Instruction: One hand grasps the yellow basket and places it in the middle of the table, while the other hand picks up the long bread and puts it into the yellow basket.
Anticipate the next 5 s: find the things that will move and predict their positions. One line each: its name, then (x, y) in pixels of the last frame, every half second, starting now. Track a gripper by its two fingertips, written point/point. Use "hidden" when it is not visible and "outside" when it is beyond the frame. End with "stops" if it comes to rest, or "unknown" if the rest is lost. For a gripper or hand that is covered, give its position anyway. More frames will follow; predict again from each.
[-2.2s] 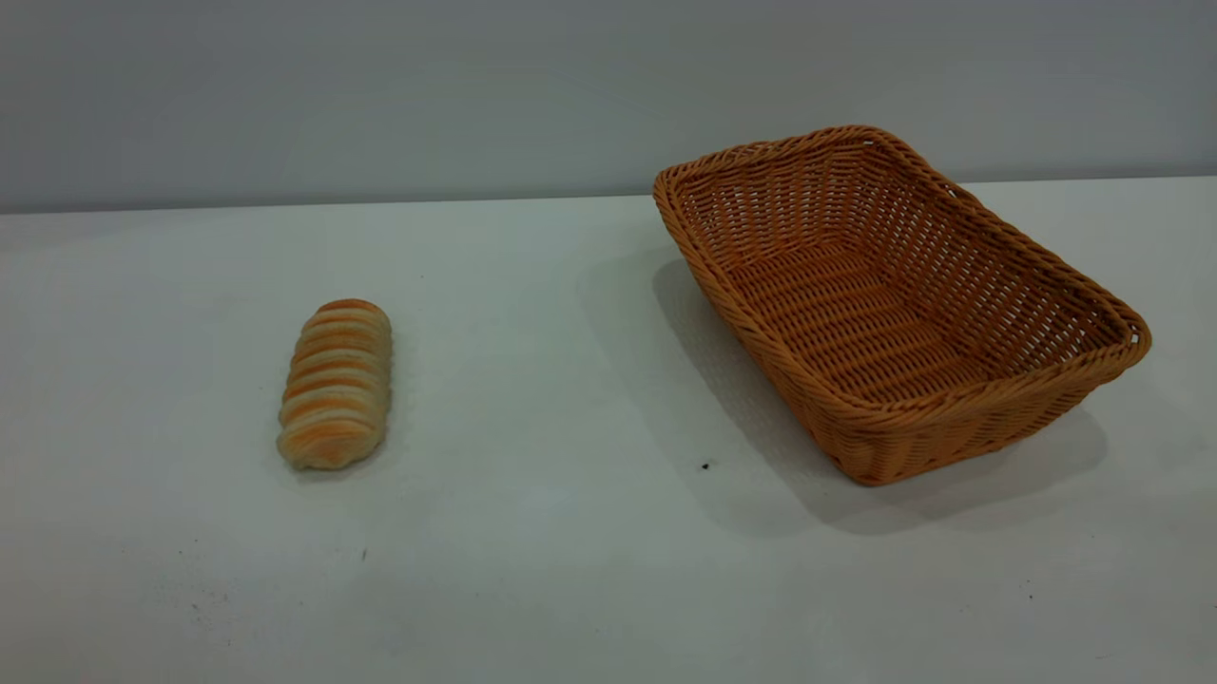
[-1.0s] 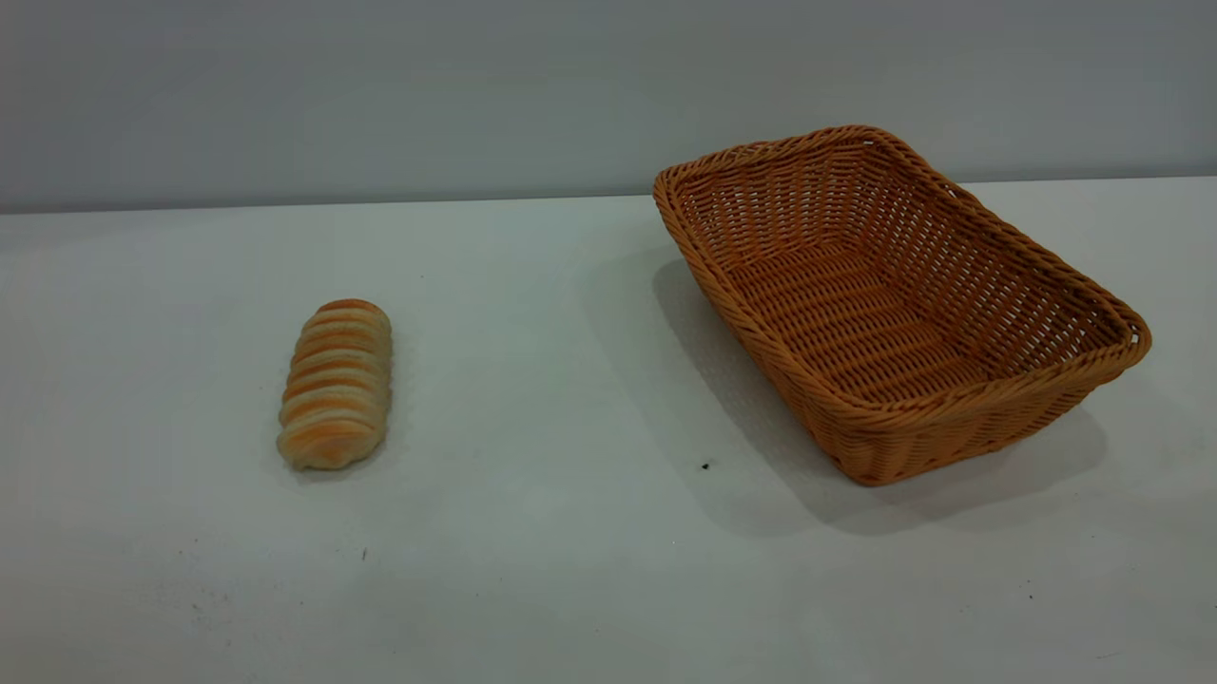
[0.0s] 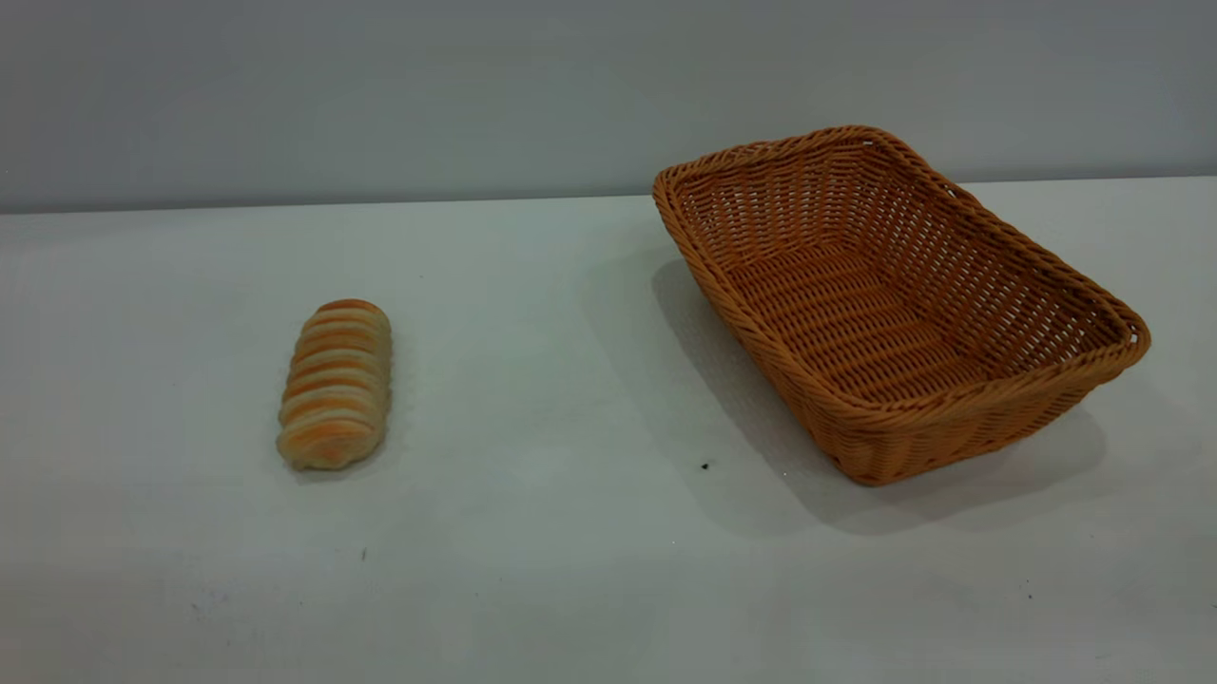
yellow-brown wicker basket: (894, 306) (894, 306) (894, 306) (894, 306) (894, 306) (894, 306) (835, 322) (762, 342) (689, 362) (644, 400) (624, 418)
robot's right gripper: outside outside (1109, 156)/(1209, 219) (1043, 260)/(1136, 319) (1018, 313)/(1105, 368) (995, 347)/(1077, 400) (982, 374)/(1055, 421) (986, 369)/(1000, 377) (912, 316)/(926, 322) (866, 380)/(880, 384) (825, 368)/(909, 384)

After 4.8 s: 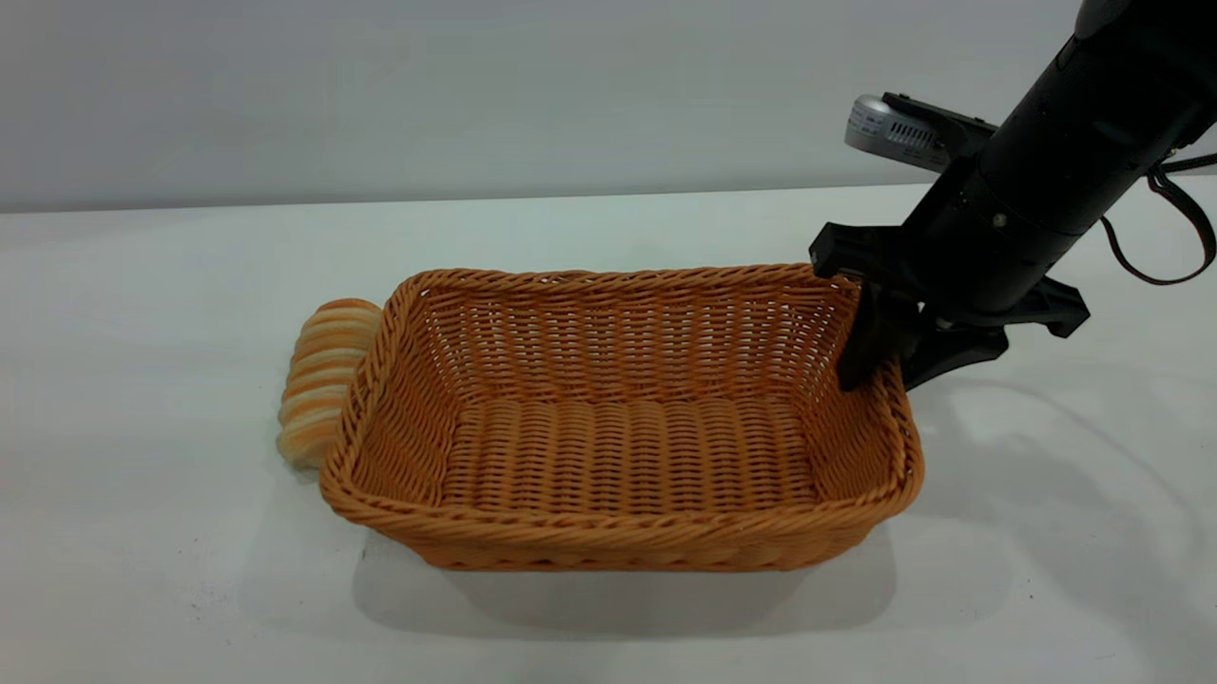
long ridged bread: (337, 384) (337, 384) (337, 384) (337, 384) (337, 384) (337, 384) (337, 384) (337, 384) (338, 384) (303, 203) (507, 193)
robot's left gripper: outside outside outside (7, 296)/(103, 287) (94, 295)/(180, 288) (190, 312)/(265, 305) (266, 327)/(333, 319) (299, 373)/(361, 365) (324, 372)/(330, 371) (288, 187)/(294, 187) (514, 177)/(521, 176)
robot's right gripper: (849, 373)/(885, 381) (827, 322)/(917, 332) (904, 73)/(980, 74) outside outside outside outside outside outside outside outside

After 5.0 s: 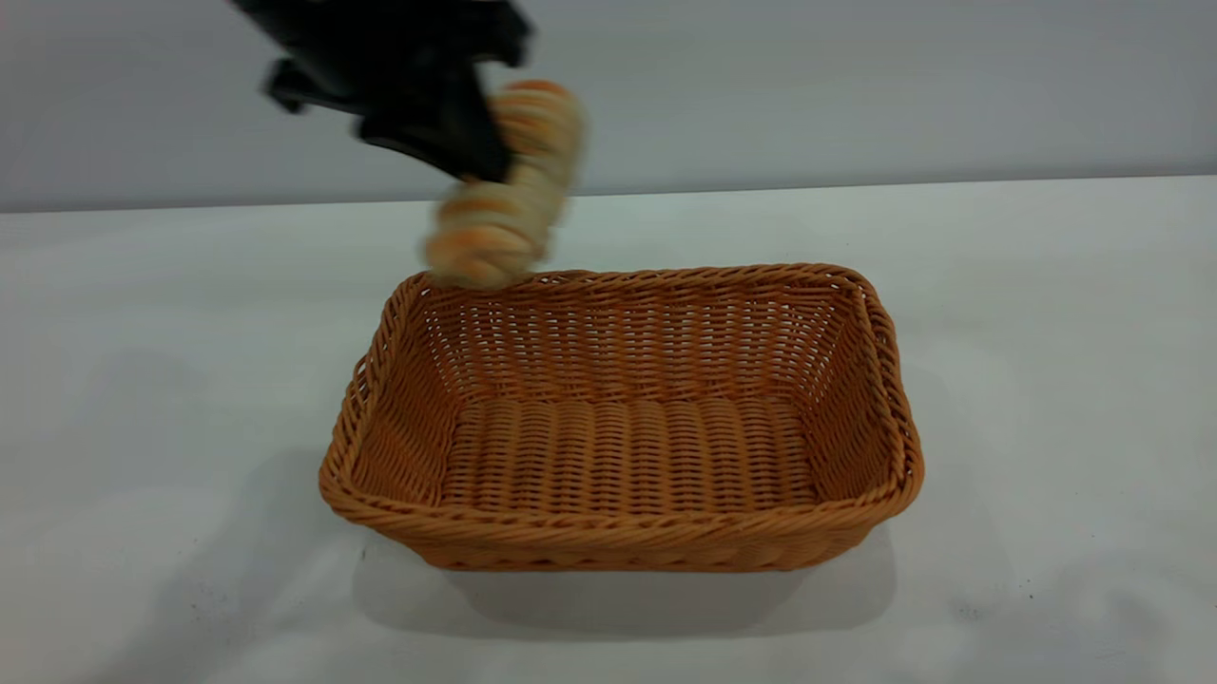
long ridged bread: (504, 186) (541, 275) (579, 364) (608, 435) stops
robot's left gripper: (493, 172)/(500, 171) (579, 289)/(596, 289) (551, 239)/(618, 249) outside outside outside outside outside outside outside outside

